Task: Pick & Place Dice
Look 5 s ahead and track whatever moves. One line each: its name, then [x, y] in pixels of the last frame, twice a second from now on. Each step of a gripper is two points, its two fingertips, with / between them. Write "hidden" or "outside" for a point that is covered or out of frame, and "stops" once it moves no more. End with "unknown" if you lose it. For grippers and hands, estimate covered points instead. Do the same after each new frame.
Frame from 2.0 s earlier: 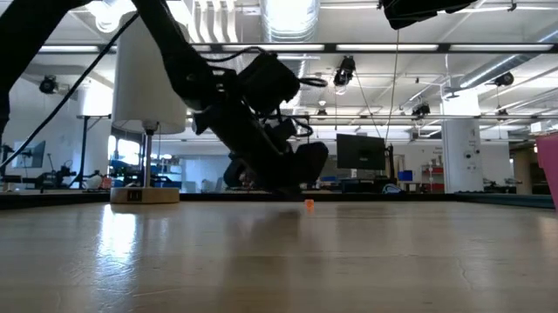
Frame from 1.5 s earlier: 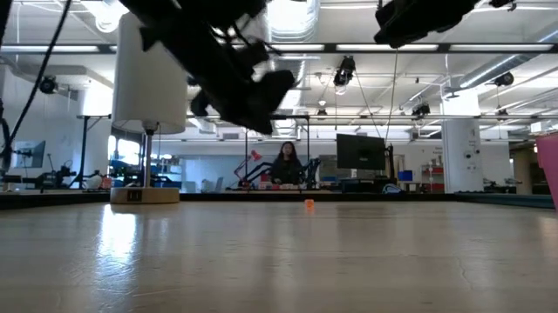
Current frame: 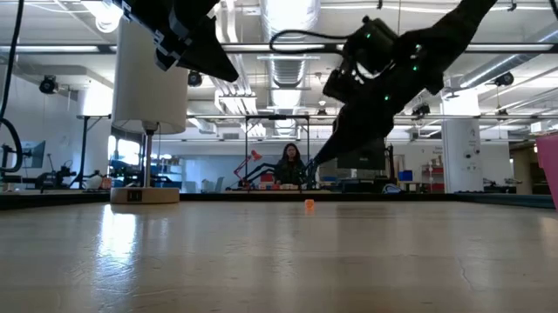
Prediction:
small orange die: [309, 203] [309, 203] [309, 203] [309, 204] [310, 183] [330, 112] [366, 37] hidden hidden hidden hidden
robot's right gripper: [316, 157]/[315, 158] [309, 190]/[312, 189] [306, 204]/[308, 202] [306, 206]/[306, 205] [307, 194]/[307, 193] [315, 118]/[313, 119] [364, 29]/[358, 32] outside outside outside outside

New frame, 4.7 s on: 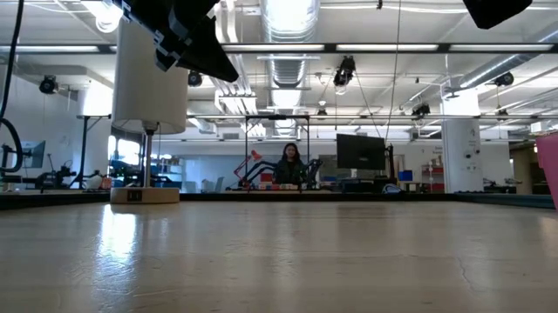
robot's left gripper: [235, 78]/[236, 77] [235, 78]/[236, 77] [236, 70]/[238, 69] [209, 7]/[209, 7] outside [139, 6]/[139, 6] [127, 15]/[127, 15] [125, 18]/[125, 18] [125, 36]/[125, 36] [126, 52]/[126, 51] [126, 64]/[126, 64]
robot's right gripper: outside outside outside outside outside outside outside outside outside outside [556, 15]/[556, 15]

